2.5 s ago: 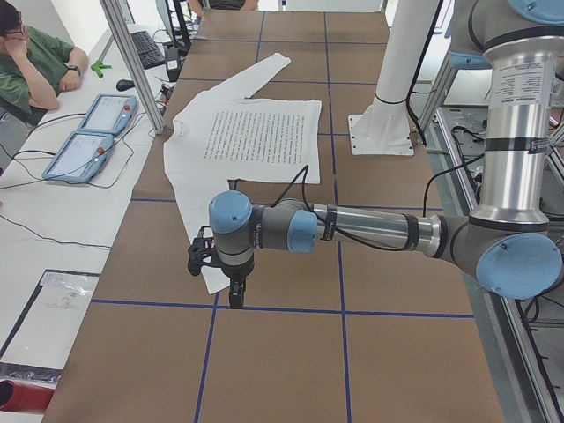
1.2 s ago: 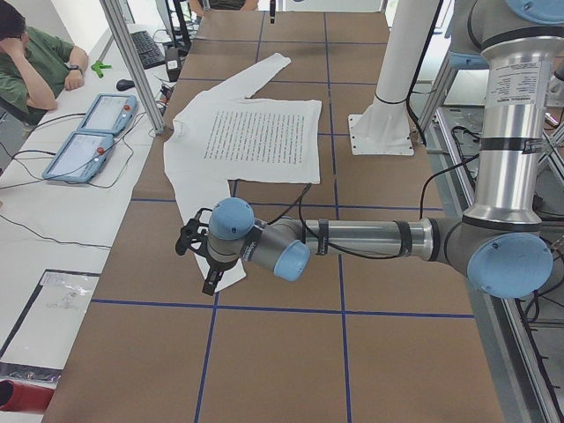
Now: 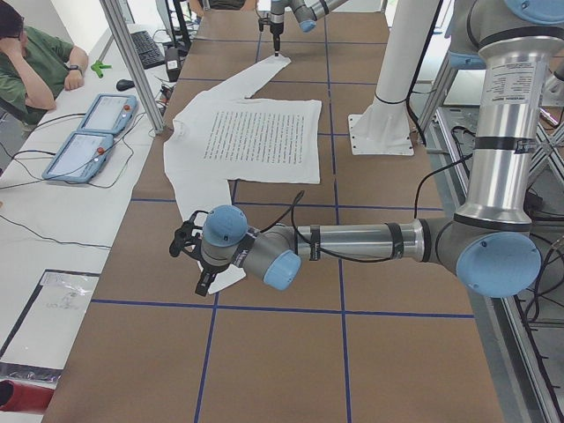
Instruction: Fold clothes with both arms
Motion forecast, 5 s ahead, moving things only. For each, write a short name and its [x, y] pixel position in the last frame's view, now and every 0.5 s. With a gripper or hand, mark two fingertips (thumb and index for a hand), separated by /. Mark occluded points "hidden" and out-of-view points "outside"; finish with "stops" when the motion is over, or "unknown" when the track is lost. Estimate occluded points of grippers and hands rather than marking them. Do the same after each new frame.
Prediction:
robot's left gripper: [205, 287]/[219, 258] [205, 287]/[219, 258] [206, 288]/[220, 260] [208, 290]/[221, 262] [208, 291]/[222, 262] [208, 292]/[222, 263] [208, 293]/[222, 264] [209, 293]/[222, 264] [210, 296]/[222, 267] [209, 299]/[221, 269] [209, 291]/[215, 262]
robot's right gripper: [277, 55]/[276, 47] [275, 58]/[274, 52] [275, 57]/[275, 57] [272, 56]/[272, 56] [251, 56]/[251, 56] [219, 63]/[219, 63] [213, 102]/[213, 102] [225, 128]/[225, 128] [217, 136]/[217, 136] [212, 138]/[211, 130] [219, 127]/[219, 116]

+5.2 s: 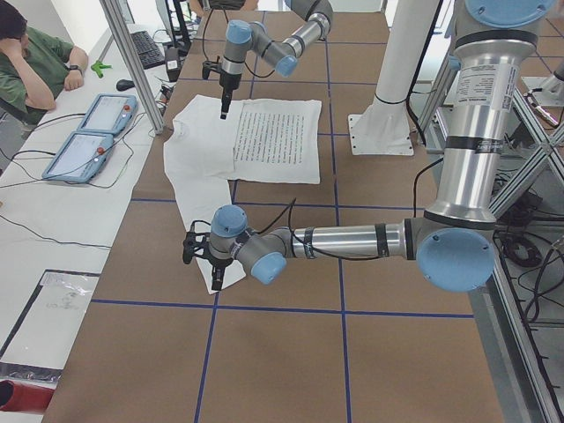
white long-sleeved printed shirt: [232, 156] [232, 156] [232, 156] [232, 156] [232, 156] [232, 156] [232, 156] [231, 154] [232, 150] [232, 146] [234, 143]
robot's left gripper: [214, 285]/[218, 258] [218, 283]/[220, 259] [218, 294]/[219, 270] [218, 294]/[219, 271] [220, 295]/[222, 272] [220, 293]/[222, 274] [219, 285]/[220, 276] [217, 261]/[217, 260] [201, 216]/[201, 215] [189, 151]/[189, 151] [203, 96]/[203, 96]
robot's right gripper: [223, 119]/[224, 107] [226, 92]/[229, 79] [234, 71]/[236, 59] [237, 67]/[239, 56] [238, 67]/[241, 56] [239, 65]/[241, 55] [240, 65]/[242, 54] [246, 63]/[248, 53] [257, 58]/[258, 47] [266, 51]/[267, 40] [271, 49]/[272, 39]

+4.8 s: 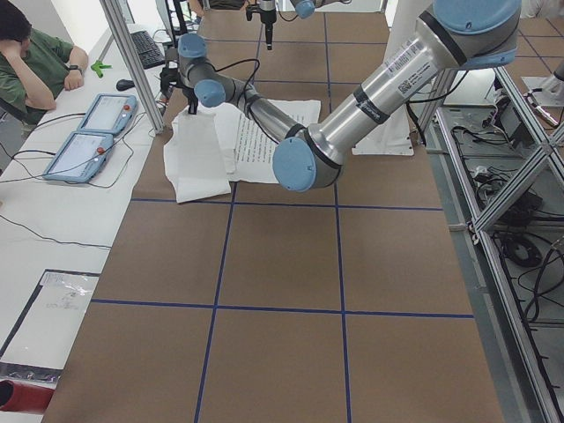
hand on the left: [18, 43]/[26, 34] [19, 44]/[27, 35] [19, 44]/[27, 36] [19, 44]/[27, 36] [18, 44]/[25, 36] [12, 42]/[10, 35] [11, 41]/[9, 33] [11, 40]/[11, 31] [11, 39]/[13, 28] stops
robot's left gripper: [194, 116]/[194, 116] [215, 90]/[215, 89] [229, 86]/[229, 86] [234, 86]/[234, 85] [241, 94]/[242, 93] [249, 88]/[249, 81] [246, 97]/[245, 79] [241, 118]/[240, 101] [256, 141]/[257, 122] [274, 152]/[275, 132] [275, 152]/[276, 131]
robot's right gripper: [270, 49]/[270, 39] [271, 49]/[272, 39] [271, 49]/[272, 39] [271, 49]/[272, 39] [271, 49]/[272, 39] [271, 49]/[271, 39] [270, 49]/[271, 39] [273, 57]/[274, 49] [287, 68]/[288, 60] [306, 84]/[308, 75] [314, 95]/[315, 84]

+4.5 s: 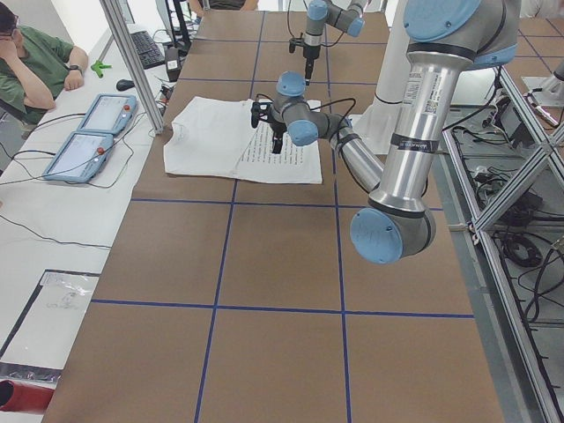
hand on the left: [11, 40]/[16, 29] [10, 41]/[15, 32] [9, 42]/[15, 34] [9, 42]/[15, 34] [9, 43]/[15, 35] [9, 43]/[16, 36] [10, 43]/[16, 36] [9, 42]/[15, 35] [7, 41]/[10, 31] [5, 39]/[5, 27] [5, 38]/[4, 24]
robot's right gripper: [306, 84]/[308, 75] [314, 95]/[315, 84] [315, 98]/[316, 87] [317, 102]/[318, 90] [318, 105]/[318, 94] [316, 104]/[317, 94] [314, 102]/[315, 92] [314, 104]/[315, 93] stops

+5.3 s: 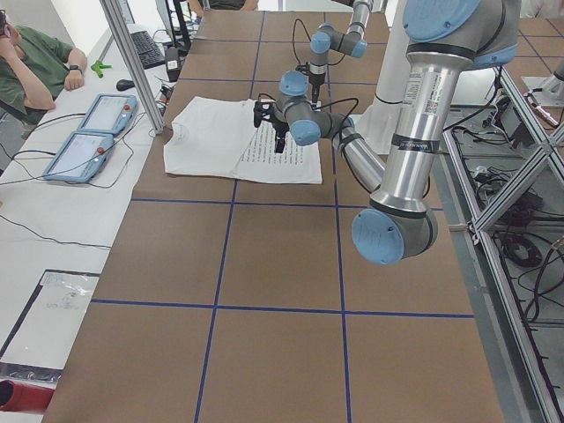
hand on the left: [6, 37]/[5, 24] [8, 39]/[12, 27] [10, 41]/[18, 31] [10, 42]/[18, 33] [10, 43]/[18, 33] [10, 43]/[18, 33] [10, 43]/[18, 34] [10, 44]/[18, 35] [10, 45]/[18, 37] stops
robot's left gripper: [276, 151]/[277, 131] [276, 151]/[277, 131] [276, 151]/[277, 131] [284, 157]/[283, 137] [302, 173]/[299, 154] [309, 182]/[305, 164] [310, 187]/[305, 170] [315, 188]/[311, 172] [316, 187]/[312, 172] [316, 184]/[313, 173] [315, 181]/[314, 175]
robot's right gripper: [314, 106]/[315, 98] [315, 104]/[315, 102] [316, 103]/[316, 103] [316, 99]/[316, 99] [315, 98]/[315, 97] [313, 97]/[313, 97] stops

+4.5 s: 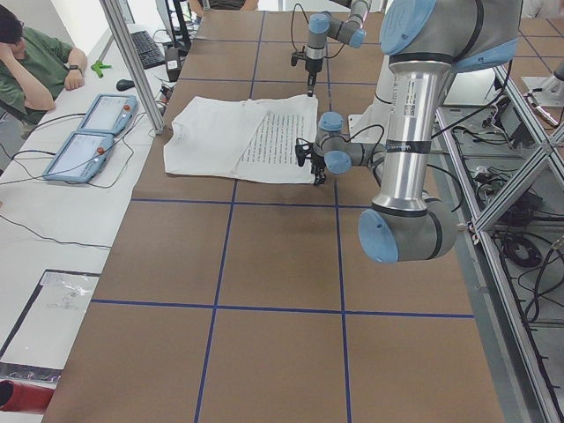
white long-sleeved printed shirt: [241, 139] [242, 139] [243, 138] [249, 137] [270, 135] [291, 133] [287, 134] [277, 136] [271, 136] [267, 136] [264, 137]
robot's left gripper: [316, 184]/[313, 173] [315, 181]/[314, 175] [315, 175]/[315, 174] [322, 165]/[322, 165] [353, 148]/[353, 147] [375, 140]/[374, 140] [358, 137]/[358, 137] [312, 140]/[312, 139] [279, 144]/[279, 143] [253, 157]/[253, 156] [241, 168]/[241, 167]
robot's right gripper: [310, 96]/[310, 96] [310, 96]/[310, 96] [310, 96]/[310, 95] [316, 91]/[316, 91] [336, 75]/[336, 75] [350, 63]/[350, 63] [334, 68]/[334, 68] [302, 64]/[302, 63] [275, 67]/[275, 67] [260, 72]/[261, 72] [253, 75]/[253, 75]

